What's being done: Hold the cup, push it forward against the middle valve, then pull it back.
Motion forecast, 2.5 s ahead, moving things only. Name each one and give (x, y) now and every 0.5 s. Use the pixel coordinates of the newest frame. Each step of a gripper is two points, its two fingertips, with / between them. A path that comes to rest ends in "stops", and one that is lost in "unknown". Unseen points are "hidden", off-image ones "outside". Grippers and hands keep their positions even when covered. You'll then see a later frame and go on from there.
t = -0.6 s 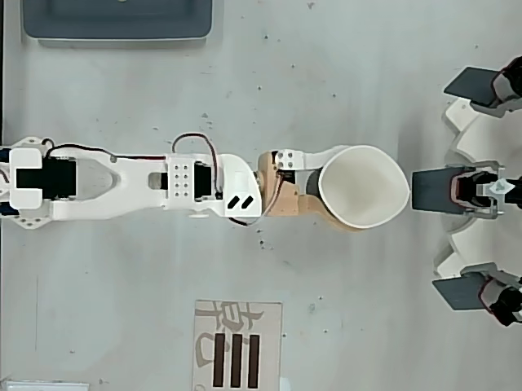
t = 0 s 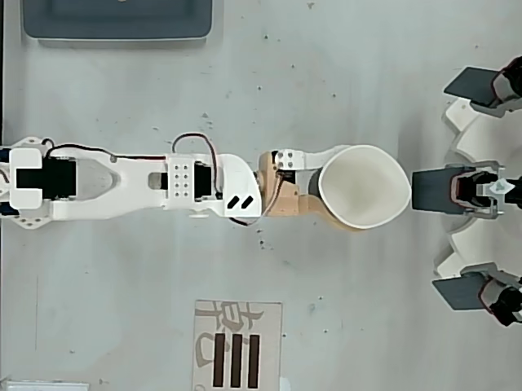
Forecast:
white paper cup: (362, 187) (387, 187) (396, 187) (383, 187) (369, 187) (361, 187)
robot gripper: (357, 149)/(365, 227) (382, 150)/(390, 227) (392, 150)/(400, 228) (378, 150)/(386, 228) (364, 150)/(373, 229) (356, 150)/(365, 230)

